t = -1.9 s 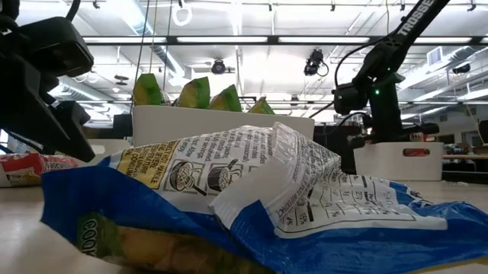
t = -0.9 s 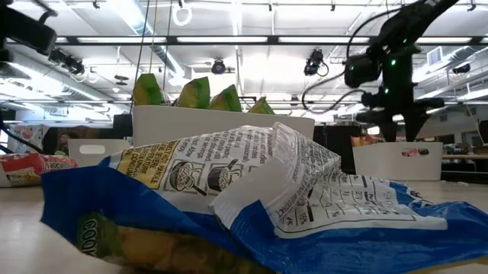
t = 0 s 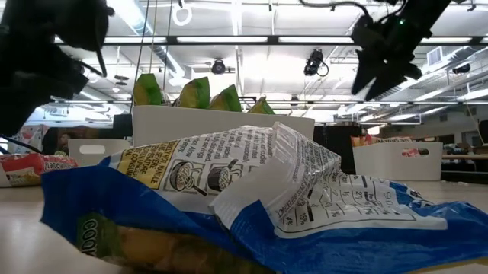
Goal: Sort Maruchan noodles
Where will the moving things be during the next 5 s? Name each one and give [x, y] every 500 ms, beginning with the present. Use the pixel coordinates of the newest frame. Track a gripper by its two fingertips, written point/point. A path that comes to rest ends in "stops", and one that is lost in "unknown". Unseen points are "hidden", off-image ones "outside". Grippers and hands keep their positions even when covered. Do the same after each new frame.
red beef noodle packet: [34, 170] [34, 170] [34, 171] hidden hidden hidden hidden [211, 71] [275, 81] [332, 85] [332, 71]
robot's left gripper: outside/[5, 138] outside [44, 163]/[53, 167] [126, 133]/[134, 135] [84, 161]/[111, 155] [104, 176]/[128, 164] [143, 145]/[144, 145] [195, 49]/[195, 49] [265, 75]/[265, 75] [314, 65]/[314, 65] [311, 49]/[311, 50]
robot's right gripper: [354, 95]/[368, 101] [349, 64]/[356, 77] [366, 52]/[365, 66] [377, 46]/[375, 66] [390, 49]/[384, 67] [403, 45]/[393, 66] [403, 43]/[388, 62] outside/[337, 14] [377, 9]/[365, 20] [345, 13]/[336, 22] [327, 34]/[323, 52]

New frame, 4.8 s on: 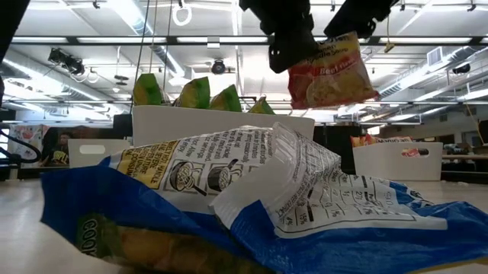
red beef noodle packet: [332, 73] [331, 67] [328, 62] [357, 78] [390, 114] [380, 132] [361, 137] [369, 148] [383, 151] [384, 150] [405, 151]
red noodle packet: [390, 157] [390, 157] [390, 157] [390, 157] [390, 157] [385, 156] [379, 155] [394, 153] [402, 153] stops
white plastic bin: [397, 161] [397, 161] [397, 161] [397, 161] [397, 161] [381, 161] [365, 161] [377, 161] [387, 161] [387, 161] [404, 161]
robot's left gripper: [315, 51]/[315, 51] [318, 43]/[318, 44] [322, 35]/[323, 35] [278, 19]/[284, 21] [242, 57]/[247, 56] [226, 56]/[228, 52] [199, 61]/[197, 52] [200, 62]/[197, 52] [199, 59]/[197, 48] [200, 59]/[198, 48] [175, 61]/[172, 49]
robot's right gripper: [326, 34]/[325, 46] [331, 42]/[324, 64] [323, 69]/[321, 79] [342, 80]/[341, 81] [401, 117]/[400, 111] [375, 138]/[375, 136] [349, 129]/[354, 131] [368, 157]/[375, 156] [380, 140]/[387, 134] [337, 127]/[350, 125] [350, 161]/[355, 152]

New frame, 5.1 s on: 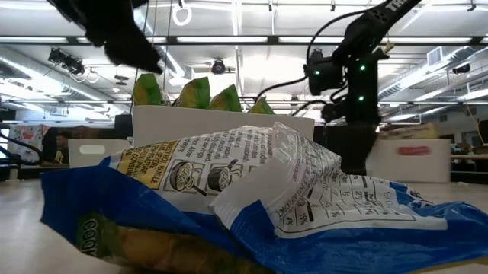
red beef noodle packet: [410, 151] [418, 151] [425, 151] [433, 151] [427, 151] stops
robot's left gripper: [163, 73]/[162, 62] [168, 96]/[167, 90] [164, 102]/[161, 92] [144, 124]/[142, 116] [125, 105]/[114, 100] [137, 126]/[132, 126] [128, 129]/[124, 129] [162, 103]/[164, 101] [165, 65]/[165, 53] [197, 18]/[198, 2] outside
robot's right gripper: [363, 161]/[366, 153] [393, 135]/[397, 128] [454, 133]/[461, 134] [445, 161]/[454, 153] [347, 117]/[352, 117] [276, 150]/[272, 138] [265, 178]/[262, 169] [257, 114]/[257, 113] [242, 27]/[242, 27] outside outside

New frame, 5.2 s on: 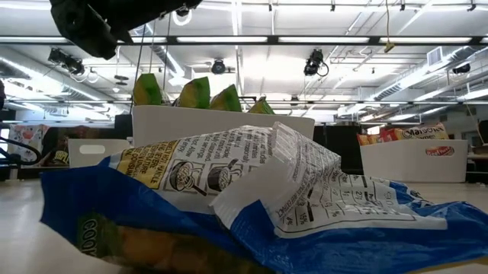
blue noodle packet: hidden hidden hidden [197, 14] [150, 80] [120, 136] [117, 152] [118, 154] stops
robot's left gripper: outside outside outside [196, 7]/[199, 8] [133, 83]/[135, 84] [106, 131]/[104, 132] [114, 140]/[111, 142] [118, 139]/[109, 145] [132, 125]/[126, 134] [174, 129]/[175, 138] [215, 145]/[210, 153]
robot's right gripper: outside outside outside outside [261, 15]/[270, 23] [279, 55]/[287, 57] [290, 76]/[298, 80] [299, 71]/[305, 81] [301, 82]/[308, 84] [306, 73]/[311, 73] [350, 72]/[350, 79]

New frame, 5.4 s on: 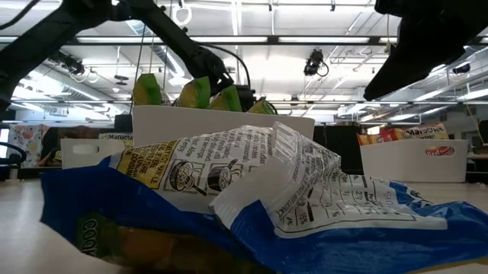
blue noodle packet: hidden hidden [254, 62] [268, 56] [273, 60] [256, 48] [258, 49] hidden [248, 0] hidden hidden
robot's left gripper: [206, 163]/[198, 173] [201, 170]/[200, 171] [229, 80]/[229, 80] [260, 46]/[260, 45] [266, 41]/[266, 41] [262, 25]/[261, 24] [199, 7]/outside [194, 10]/outside outside outside outside
robot's right gripper: [366, 94]/[365, 99] [352, 80]/[352, 83] [356, 67]/[358, 73] [306, 36]/[315, 30] [280, 57]/[298, 48] [268, 55]/[275, 52] [272, 42]/[274, 42] outside outside outside outside

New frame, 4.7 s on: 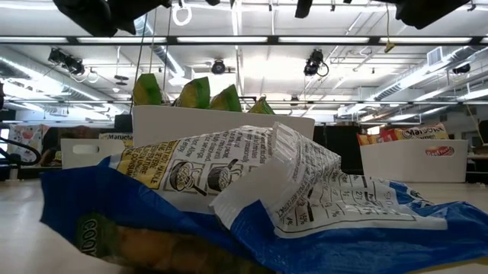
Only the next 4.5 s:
blue noodle packet: hidden [203, 18] [172, 54] [132, 98] [111, 134] [112, 148] [111, 150] [111, 152] stops
robot's left gripper: outside outside [133, 57]/[133, 58] [114, 115]/[110, 117] [123, 141]/[119, 144] [121, 143]/[118, 149] [115, 138]/[113, 146] [121, 134]/[120, 144] [127, 124]/[126, 135] [125, 92]/[128, 102]
robot's right gripper: outside outside outside outside/[272, 0] outside/[281, 6] outside/[289, 23] outside/[285, 28] outside/[277, 37] [284, 16]/[282, 49] outside/[302, 33]

